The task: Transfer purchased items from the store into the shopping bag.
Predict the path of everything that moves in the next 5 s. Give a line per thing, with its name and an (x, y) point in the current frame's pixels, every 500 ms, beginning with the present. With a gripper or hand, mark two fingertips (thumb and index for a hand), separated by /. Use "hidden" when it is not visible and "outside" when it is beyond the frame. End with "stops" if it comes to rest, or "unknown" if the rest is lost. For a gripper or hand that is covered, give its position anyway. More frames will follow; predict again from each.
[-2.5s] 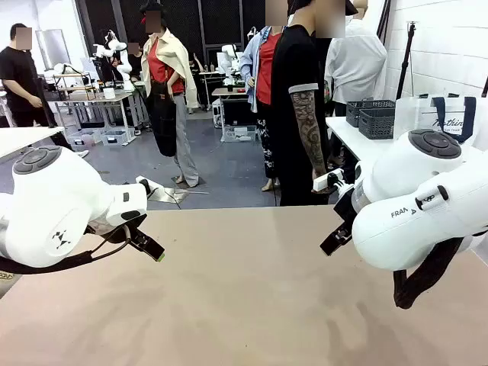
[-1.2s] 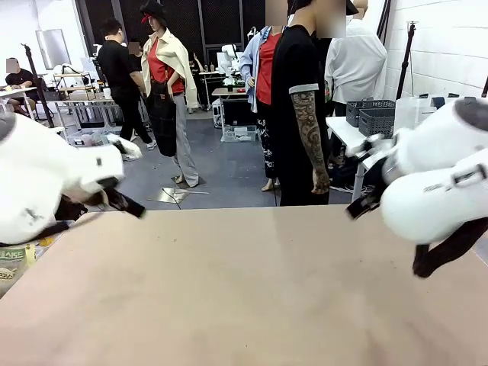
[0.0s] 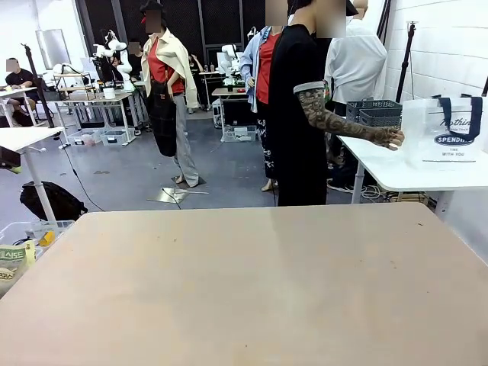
white tote bag with navy handles: (444, 133) (434, 132) (381, 130) (328, 129) (290, 150) (251, 201) (235, 221) (236, 224) stops
hand on the left: (402, 133)/(403, 139) (390, 124)/(393, 135) (333, 119)/(339, 132) (277, 114)/(284, 129) (239, 128)/(243, 143) (231, 149)/(226, 159) outside outside (194, 203)/(191, 210) (191, 202)/(188, 210) outside
hand on the right: outside outside outside (311, 188)/(315, 192) outside (330, 203)/(336, 208) (319, 204)/(325, 209) (303, 204)/(309, 209) (292, 204)/(298, 209) (290, 204)/(297, 209) (294, 204)/(300, 208)
robot's left gripper: (16, 170)/outside (17, 170)/outside (17, 170)/outside (17, 170)/outside (17, 170)/outside (17, 170)/outside (17, 170)/outside (17, 170)/outside (17, 170)/outside (19, 168)/outside (88, 124)/(51, 121)
robot's right gripper: outside outside outside outside outside outside outside outside outside outside outside/(453, 140)

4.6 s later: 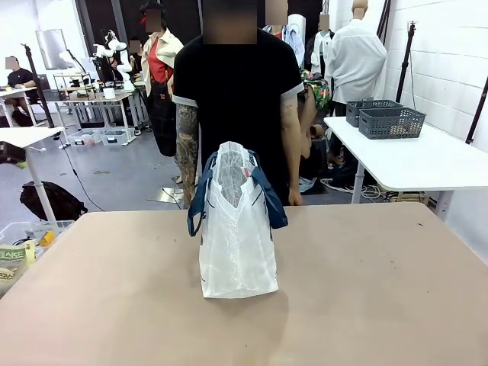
white tote bag with navy handles: (237, 225) (237, 225) (237, 225) (237, 225) (237, 225) (237, 225) (237, 225) (237, 225) (237, 224) (235, 222) (224, 217)
dark gray plastic basket: (391, 123) (391, 123) (391, 123) (391, 123) (391, 123) (391, 123) (391, 123) (391, 118) (377, 124) (355, 141) (352, 169)
hand on the left: (191, 201)/(187, 210) outside outside (306, 191)/(300, 201) outside (396, 116)/(401, 127) (398, 119)/(402, 131) (400, 117)/(400, 125) (369, 119)/(374, 131) (331, 137)/(332, 148) (314, 160)/(313, 176)
hand on the right: (291, 204)/(297, 209) (295, 200)/(300, 205) (299, 186)/(300, 193) outside outside outside outside outside (374, 109)/(381, 106) (357, 122)/(366, 120) (365, 146)/(377, 147)
robot's left gripper: (24, 163)/outside (107, 119)/(71, 116) (167, 126)/(136, 125) (169, 126)/(138, 125) (220, 133)/(190, 131) (227, 145)/(199, 143) (229, 147)/(202, 150) (228, 163)/(201, 166) (224, 166)/(209, 167) (211, 166)/(209, 166) (173, 163)/(173, 163)
robot's right gripper: outside (472, 126)/(429, 131) (369, 133)/(338, 150) (365, 135)/(335, 150) (295, 140)/(262, 149) (264, 154)/(232, 160) (268, 164)/(237, 169) (267, 175)/(236, 179) (262, 177)/(244, 180) (258, 180)/(256, 180) (276, 176)/(276, 176)

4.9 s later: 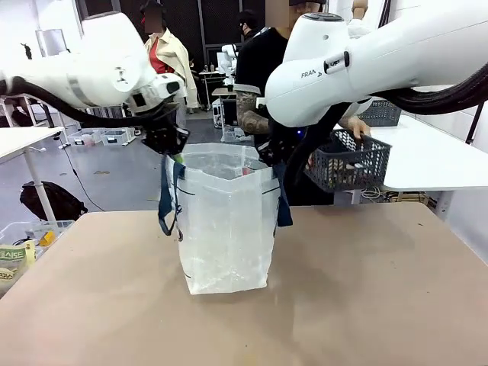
dark gray plastic basket: (347, 160) (371, 207) (377, 233) stops
black stapler: hidden (339, 202) (342, 223) (342, 224) (342, 224) (342, 224) (342, 224) (342, 224) (345, 225) (330, 158) (231, 161)
brown spiral notebook: (343, 165) (360, 211) (362, 236) stops
slim yellow cutter: hidden (345, 233) (349, 265) stops
small red and black tool: hidden (377, 204) (380, 226) stops
clear and red tape dispenser: hidden (387, 232) (396, 265) stops
white marker with black cap: hidden (391, 219) (398, 244) stops
hand on the left: (311, 156)/(310, 168) (327, 178)/(326, 208) (329, 201)/(328, 232) (330, 194)/(317, 224) outside outside (312, 171)/(307, 181) (345, 197)/(334, 209) (354, 220)/(342, 232) (334, 154)/(325, 170) (242, 157)/(221, 167)
hand on the right: (358, 138)/(370, 139) (392, 178)/(406, 180) (399, 203)/(416, 204) (401, 191)/(413, 204) (330, 192)/(335, 200) (316, 201)/(323, 207) (332, 197)/(338, 202) (352, 196)/(358, 199) (364, 194)/(370, 200) (362, 194)/(368, 201) (348, 196)/(354, 201)
robot's left gripper: (181, 164)/(181, 164) (168, 164)/(168, 164) stops

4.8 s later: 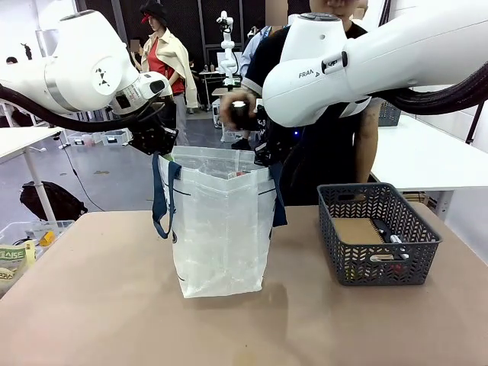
black stapler: (240, 114) (217, 233) (218, 255) (219, 257) (220, 257) (220, 257) (220, 257) (220, 257) (220, 257) hidden hidden
brown spiral notebook: (363, 238) (363, 238) (363, 238) (363, 238) (363, 238) (358, 194) (296, 124) (213, 90) (208, 196) (218, 245) (221, 252)
hand on the left: (252, 113)/(230, 124) (227, 223)/(209, 231) (222, 204)/(206, 213) outside outside (347, 160)/(341, 187) (292, 115)/(285, 138) (217, 74)/(207, 95) (212, 158)/(202, 187) (248, 126)/(239, 145) (348, 221)/(342, 233)
hand on the right: (354, 197)/(361, 201) (339, 196)/(345, 201) (337, 191)/(342, 198) (351, 170)/(361, 177) (355, 204)/(380, 212) (359, 179)/(379, 192) (353, 140)/(354, 159) (340, 139)/(329, 160) (344, 145)/(339, 162) (358, 149)/(353, 164) (361, 149)/(358, 161)

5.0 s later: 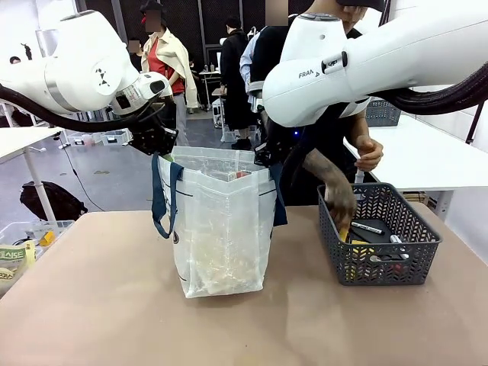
large yellow and black utility knife: (343, 237) (345, 238) (384, 154) (387, 148) (379, 159) (378, 181) (378, 202) (384, 200) (396, 191) (392, 195) (374, 201)
yellow tape measure: (362, 249) (364, 249) (364, 249) (364, 249) (368, 220) (370, 207) (371, 193) (376, 185) (384, 177) (378, 181) (361, 196)
slim yellow cutter: (350, 267) (350, 267) (350, 267) (350, 267) (348, 267) (349, 255) (350, 243) (370, 218) (396, 194) (390, 198) (372, 213)
small red and black tool: (381, 228) (381, 228) (381, 228) (381, 228) (381, 228) (381, 228) (381, 228) (381, 228) (381, 228) (378, 210) (366, 209)
hand on the left: (348, 221)/(342, 233) (352, 238)/(342, 237) (374, 153)/(366, 162) (373, 239)/(362, 249) (377, 211)/(365, 231) (366, 219)/(358, 232) (356, 226)/(350, 233) (364, 217)/(358, 226) (384, 225)/(376, 231) (377, 207)/(371, 217) (375, 194)/(361, 216)
hand on the right: (361, 149)/(358, 161) (368, 149)/(366, 161) (377, 156)/(366, 168) (374, 149)/(384, 163) (384, 154)/(374, 169) (379, 168)/(378, 188) (375, 181)/(381, 207) (374, 182)/(388, 205) (378, 175)/(397, 194) (375, 178)/(393, 197) (402, 181)/(384, 203)

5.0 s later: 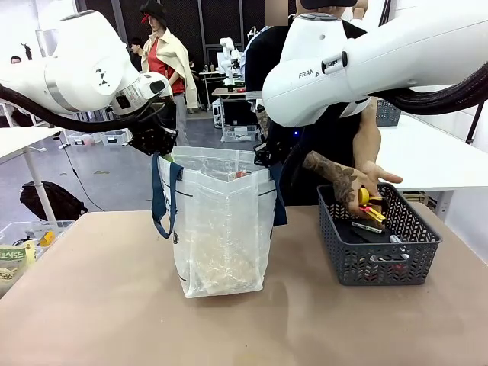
large yellow and black utility knife: (374, 201) (263, 131) hidden (204, 272) stops
yellow tape measure: (361, 196) (258, 126) hidden (204, 254) stops
slim yellow cutter: (372, 213) (265, 132) hidden (236, 283) stops
small red and black tool: (366, 209) (259, 128) hidden hidden hidden hidden hidden hidden hidden hidden hidden
black-handled scissors: (384, 259) (384, 259) (384, 259) (384, 259) (384, 259) (384, 259) (384, 259) (382, 249) (376, 210) (364, 151) (275, 80)
clear and red tape dispenser: (397, 267) (397, 267) (397, 267) (397, 267) (397, 267) (397, 267) (394, 264) (382, 254) (371, 222) (368, 165) (281, 102)
hand on the left: (375, 194)/(361, 216) (272, 130)/(255, 142) (229, 168)/(210, 178) (228, 193)/(210, 206) (297, 189)/(285, 200) (374, 221)/(375, 227) (384, 259)/(399, 261) (378, 249)/(383, 255) (372, 210)/(361, 226) (366, 153)/(361, 168) (285, 93)/(272, 98)
hand on the right: (402, 181)/(384, 203) (389, 170)/(366, 197) (387, 161)/(359, 186) (389, 160)/(359, 181) (391, 160)/(361, 179) (393, 162)/(363, 177) (394, 167)/(363, 180) (394, 168)/(360, 180) stops

